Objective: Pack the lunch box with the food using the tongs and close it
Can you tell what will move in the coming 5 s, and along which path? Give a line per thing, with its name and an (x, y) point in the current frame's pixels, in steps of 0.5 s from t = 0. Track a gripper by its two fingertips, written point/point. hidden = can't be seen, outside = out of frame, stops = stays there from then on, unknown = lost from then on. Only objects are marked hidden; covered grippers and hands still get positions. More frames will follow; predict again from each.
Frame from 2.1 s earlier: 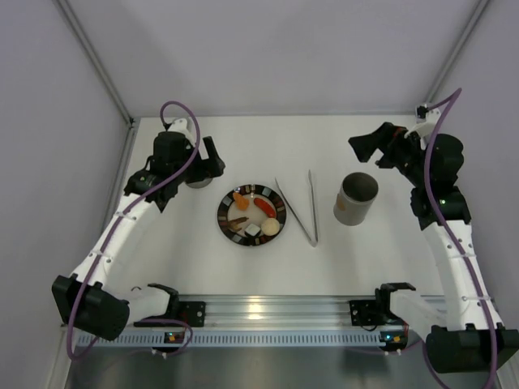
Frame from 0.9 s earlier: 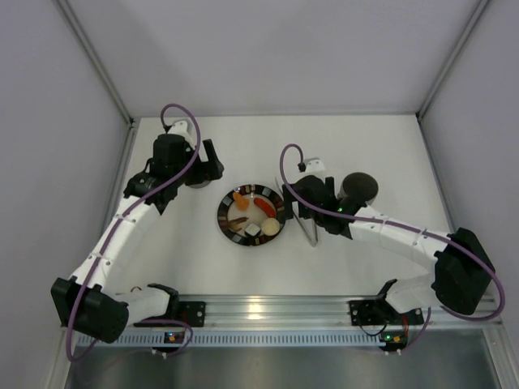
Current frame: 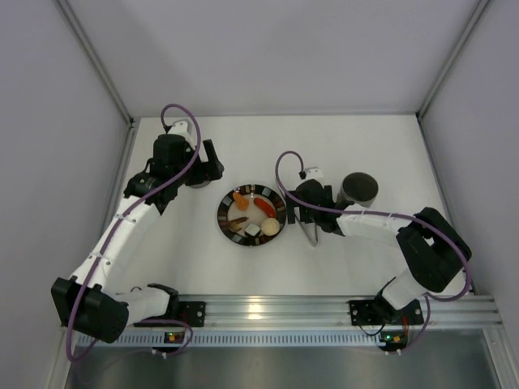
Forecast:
metal tongs: (302, 209) (302, 209) (302, 209) (304, 209) (305, 207) (305, 196) (304, 192) (296, 193) (287, 206) (281, 216) (281, 218)
robot's left gripper: (195, 173)/(222, 167) (195, 173)/(222, 167) (195, 173)/(222, 168) (195, 173)/(222, 168) (195, 173)/(222, 168) (195, 173)/(222, 168) (194, 176)/(222, 171) (187, 185)/(215, 180) stops
robot's right gripper: (291, 213)/(317, 209) (291, 215)/(316, 209) (295, 220)/(315, 214) (293, 219)/(314, 214) (298, 217)/(312, 214) (300, 199)/(315, 196) (301, 199)/(317, 196) (287, 199)/(302, 194) (280, 217)/(292, 211) (278, 226)/(289, 220) (281, 228)/(291, 222)

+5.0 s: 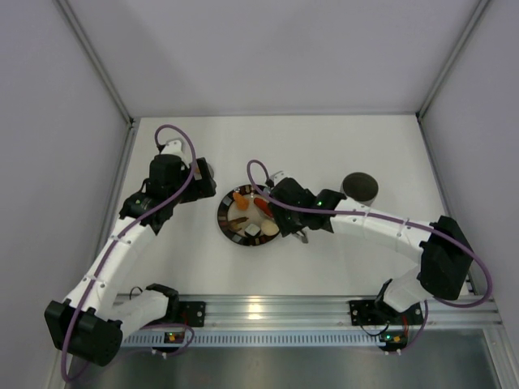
metal tongs: (281, 218) (281, 218) (281, 207) (301, 197) (350, 196) (370, 209) (368, 211) (368, 210) (359, 201) (310, 187) (262, 199)
red sausage: (265, 207) (264, 205) (264, 193) (285, 176) (339, 167) (363, 178) (360, 182) hidden hidden hidden hidden
robot's left gripper: (187, 189)/(215, 184) (187, 190)/(215, 184) (187, 190)/(215, 184) (188, 190)/(216, 185) (191, 190)/(218, 185) (192, 190)/(219, 185) (192, 190)/(219, 185) (192, 190)/(219, 186) (192, 191)/(219, 186) (187, 190)/(215, 184) (171, 196)/(200, 188)
robot's right gripper: (281, 228)/(291, 222) (283, 227)/(289, 224) (279, 213)/(285, 210) (303, 198)/(310, 196) (352, 202)/(360, 202) (369, 215)/(377, 215) (367, 217)/(376, 217) (364, 217)/(378, 216) (360, 203)/(373, 202) (302, 191)/(313, 188) (258, 209)/(268, 204)

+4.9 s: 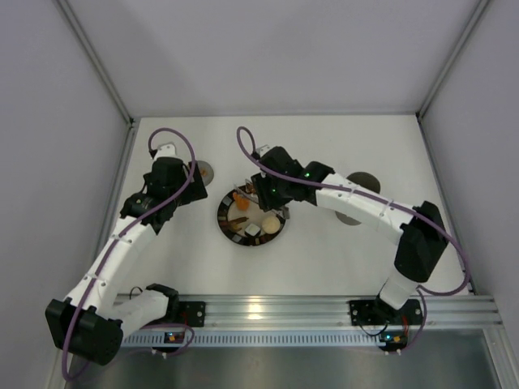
metal tongs: (264, 199) (255, 201) (255, 203) (257, 205) (259, 205) (291, 188) (357, 196) (364, 206) (366, 207) (363, 205) (346, 197)
orange chicken piece: (241, 201) (241, 201) (241, 201) (242, 200) (245, 199) (275, 167) (349, 164) (358, 176) (358, 183) (356, 190) hidden
robot's right gripper: (261, 206)/(270, 201) (252, 208)/(263, 202) (251, 212)/(262, 206) (256, 216)/(267, 209) (261, 214)/(267, 210) (288, 193)/(296, 189) (358, 198)/(367, 198) (362, 210)/(371, 211) (364, 210)/(374, 211) (361, 209)/(378, 211) (348, 198)/(364, 197)

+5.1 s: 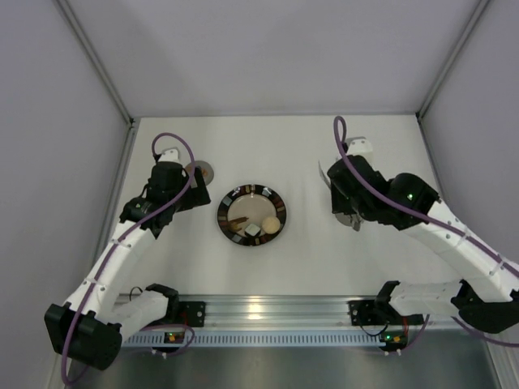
metal tongs: (341, 194) (298, 219) (288, 231) (287, 235) (288, 233) (327, 209) (364, 205) (373, 209) (364, 206) (313, 208) (279, 224)
round cream bun: (271, 224) (271, 224) (271, 224) (271, 224) (273, 221) (314, 187) (354, 176) (364, 186) hidden hidden (362, 199)
robot's right gripper: (336, 199)/(351, 197) (291, 230)/(305, 223) (284, 239)/(298, 232) (284, 242)/(297, 235) (288, 238)/(295, 235) (311, 210)/(319, 208) (369, 208)/(377, 208) (366, 213)/(380, 215) (362, 213)/(380, 215) (306, 207)/(321, 203) (270, 232)/(284, 225)

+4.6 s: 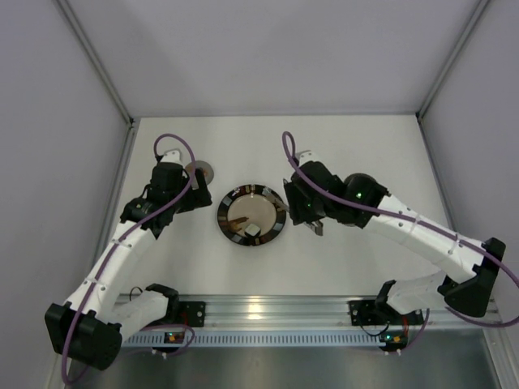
metal tongs: (296, 209) (273, 229) (273, 234) (279, 231) (317, 202) (357, 207) (375, 208) (368, 199) (336, 184) (293, 204) (252, 225)
white sushi piece: (252, 231) (252, 231) (253, 230) (260, 220) (299, 180) (345, 182) (367, 185) hidden hidden hidden hidden
robot's right gripper: (292, 214)/(306, 209) (269, 236)/(283, 229) (269, 243)/(283, 235) (273, 242)/(281, 238) (311, 207)/(321, 205) (368, 207)/(379, 208) (371, 215)/(384, 216) (364, 212)/(385, 213) (331, 189)/(349, 187) (259, 217)/(274, 210) (251, 235)/(265, 225)

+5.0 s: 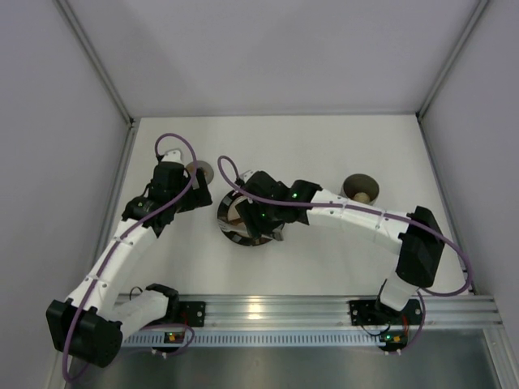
metal tongs: (252, 225) (257, 228) (261, 229) (263, 229) (269, 228) (270, 231) (270, 230) (269, 225) (265, 221) (256, 220) (255, 222)
robot's right gripper: (250, 234)/(265, 225) (253, 240)/(268, 229) (256, 236)/(270, 226) (261, 234)/(268, 229) (269, 234)/(278, 228) (270, 236)/(280, 228) (268, 236)/(273, 231) (270, 233)/(275, 228) (266, 231)/(276, 222) (255, 229)/(266, 217) (255, 231)/(266, 219)

